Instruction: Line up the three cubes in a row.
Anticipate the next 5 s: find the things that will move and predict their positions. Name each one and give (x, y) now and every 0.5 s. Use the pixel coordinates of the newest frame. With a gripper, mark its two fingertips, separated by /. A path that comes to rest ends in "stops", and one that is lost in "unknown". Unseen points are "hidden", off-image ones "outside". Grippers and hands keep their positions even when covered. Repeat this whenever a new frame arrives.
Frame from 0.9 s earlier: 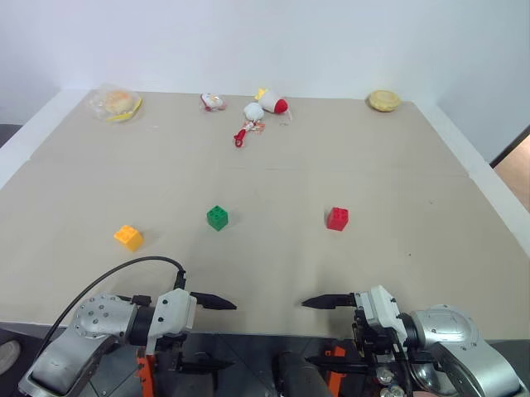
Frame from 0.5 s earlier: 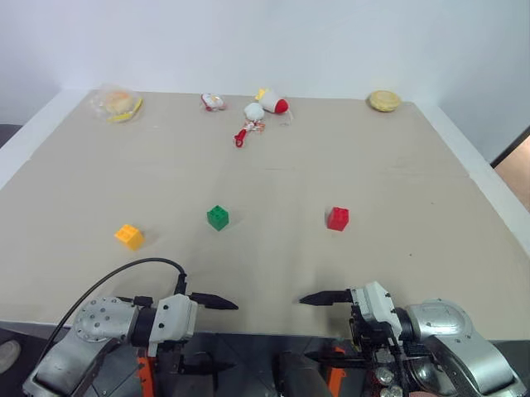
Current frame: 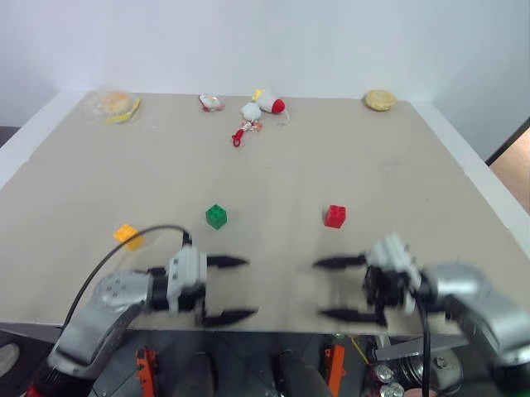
red cube: (337, 218) (337, 218) (337, 218) (334, 217) (326, 253) (324, 265) stops
green cube: (218, 218) hidden hidden hidden (218, 218) (218, 218) (218, 218) (218, 218) (222, 220) (243, 242) (265, 264)
left gripper: (249, 262)/(258, 311) (263, 217)/(282, 254) (268, 197)/(293, 230) (267, 202)/(289, 238) (256, 240)/(262, 284) (241, 218)/(257, 254) (211, 199)/(235, 225) (208, 204)/(232, 223) (217, 213)/(235, 224) (242, 234)/(253, 249) (267, 255)/(273, 276)
right gripper: (312, 265)/(317, 313) (330, 217)/(328, 251) (336, 206)/(331, 226) (334, 208)/(329, 226) (324, 243)/(323, 264) (315, 235)/(322, 270) (298, 199)/(300, 237) (294, 188)/(292, 226) (297, 187)/(294, 226) (312, 206)/(309, 247) (326, 224)/(323, 267)

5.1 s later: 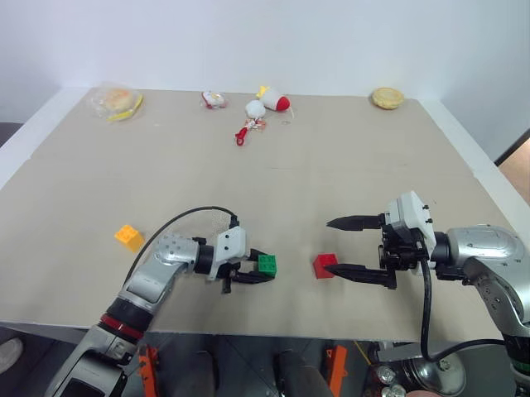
yellow cube: (129, 237) (129, 237) (129, 237) hidden hidden (129, 237) (128, 240) (194, 229) (208, 260) (210, 264) (210, 267)
left gripper: (269, 256)/(275, 278) (273, 256)/(277, 276) (278, 254)/(277, 294) (225, 175)/(248, 206) (181, 195)/(206, 221) (137, 215)/(163, 235) (137, 226)/(149, 234) (212, 220)/(218, 236) (228, 254)/(227, 272) (229, 258)/(228, 275) (230, 254)/(225, 292)
right gripper: (325, 224)/(323, 267) (326, 225)/(323, 268) (326, 226)/(323, 269) (310, 189)/(306, 235) (285, 186)/(283, 232) (259, 184)/(260, 230) (256, 183)/(256, 227) (290, 191)/(290, 235) (308, 198)/(302, 242) stops

